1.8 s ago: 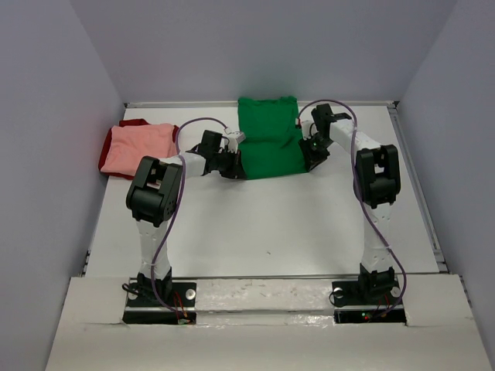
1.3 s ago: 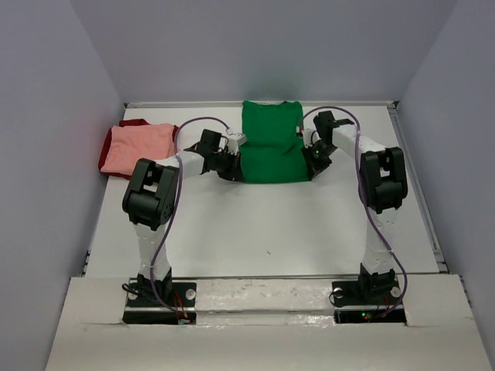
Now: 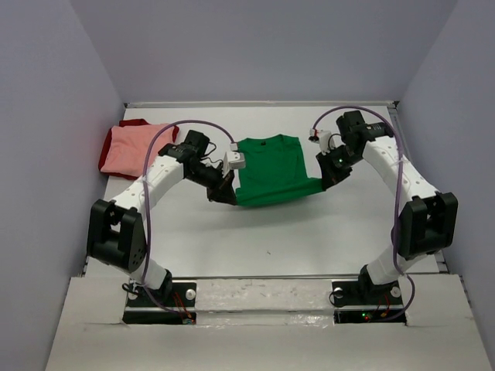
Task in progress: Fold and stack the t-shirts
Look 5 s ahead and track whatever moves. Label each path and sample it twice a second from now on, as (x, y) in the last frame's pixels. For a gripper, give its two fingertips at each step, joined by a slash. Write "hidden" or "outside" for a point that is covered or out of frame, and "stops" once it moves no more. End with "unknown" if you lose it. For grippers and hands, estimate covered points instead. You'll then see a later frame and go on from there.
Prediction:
robot's left gripper: (237, 203)/(237, 203) (235, 208)/(235, 208) (239, 198)/(239, 198) (241, 188)/(241, 188) (241, 174)/(241, 174) (238, 166)/(238, 166) (237, 162)/(237, 162) (227, 151)/(238, 161) (201, 120)/(220, 134) (184, 156)/(202, 168) (174, 154)/(195, 166)
robot's right gripper: (325, 188)/(325, 188) (328, 192)/(328, 192) (325, 186)/(325, 186) (319, 171)/(319, 171) (315, 157)/(315, 157) (307, 153)/(307, 153) (304, 150)/(304, 150) (297, 148)/(311, 135) (314, 113)/(314, 113) (297, 150)/(297, 150) (290, 153)/(290, 153)

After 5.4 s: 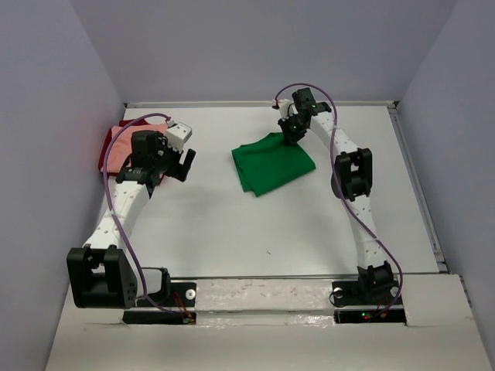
robot's left gripper: (169, 155)/(190, 167) (167, 155)/(189, 167) (178, 169)/(198, 177) (176, 163)/(196, 174) (176, 165)/(196, 175) (174, 163)/(195, 173) (174, 162)/(195, 172) (168, 158)/(188, 163) (160, 159)/(181, 161) stops
robot's right gripper: (285, 144)/(285, 144) (284, 140)/(284, 140) (289, 130)/(289, 130) (292, 163)/(292, 163) (294, 167)/(294, 167) (289, 179)/(289, 179) (287, 179)/(288, 179) (259, 187)/(261, 180) (254, 193)/(257, 182) (244, 197)/(246, 186) (246, 194)/(248, 182)

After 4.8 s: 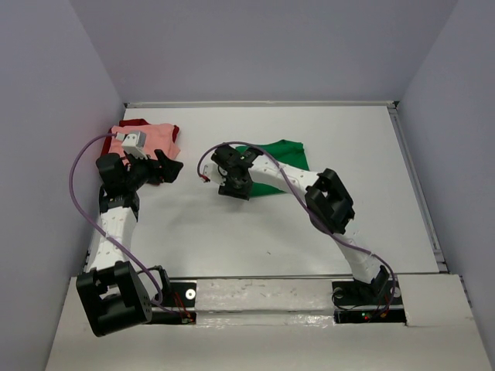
robot's left gripper: (161, 161)/(182, 163) (161, 161)/(182, 163) (162, 161)/(182, 162) (175, 168)/(187, 164) (210, 178)/(218, 171) (225, 167)/(232, 158) (240, 172)/(249, 162) (239, 176)/(249, 165) (244, 170)/(254, 160) (249, 172)/(249, 172) (249, 172)/(249, 172)
robot's right gripper: (245, 197)/(247, 185) (248, 196)/(250, 184) (250, 190)/(250, 190) (257, 171)/(257, 171) (254, 164)/(254, 164) (254, 171)/(254, 171) (252, 173)/(252, 173) (252, 171)/(252, 171) (251, 172)/(251, 172) (251, 172)/(251, 172) (249, 188)/(255, 164)

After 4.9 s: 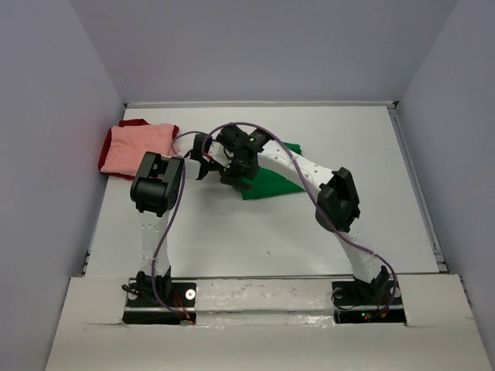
green t-shirt: (268, 170) (264, 170) (237, 163) (200, 154) (158, 139) (149, 131) (144, 132) (134, 133) (133, 140) (133, 146) (132, 147)
robot's left gripper: (249, 172)/(249, 172) (242, 171)/(242, 171) (223, 167)/(224, 167) (184, 138)/(184, 138) (145, 123)/(146, 123) (136, 117)/(137, 117) (128, 116)/(128, 116) (111, 118)/(112, 118) (115, 134)/(116, 134) (118, 135)/(118, 135) (108, 129)/(128, 139)
robot's right gripper: (248, 187)/(255, 164) (315, 152)/(315, 152) (329, 174)/(329, 174) (328, 183)/(328, 183) (327, 183)/(327, 183) (327, 185)/(327, 185) (327, 187)/(327, 187) (327, 191)/(327, 191) (330, 192)/(330, 192) (333, 190)/(333, 190) (335, 190)/(335, 190)

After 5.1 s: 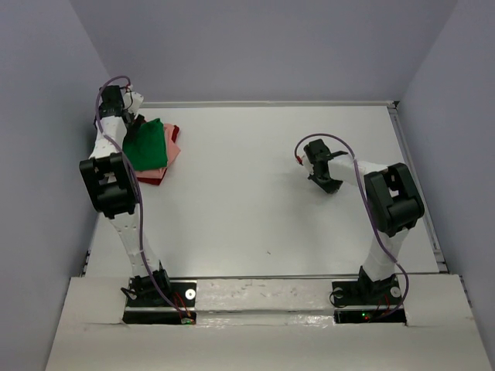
robot's left gripper: (106, 127)/(127, 137) (77, 79)/(102, 89) (116, 129)/(116, 129) (112, 130)/(112, 130) (104, 135)/(104, 135) (107, 143)/(107, 143) (84, 80)/(97, 82) (128, 133)/(158, 141) (148, 165)/(175, 173) (160, 169)/(185, 179) (163, 170)/(187, 182)
robot's right gripper: (334, 190)/(335, 189) (334, 190)/(334, 190) (333, 190)/(333, 190) (332, 190)/(332, 190) (332, 190)/(332, 190) (332, 190)/(332, 190) (333, 192)/(338, 187) (347, 180)/(373, 170) (360, 179)/(388, 177) (363, 181)/(392, 180) (362, 183)/(390, 181)

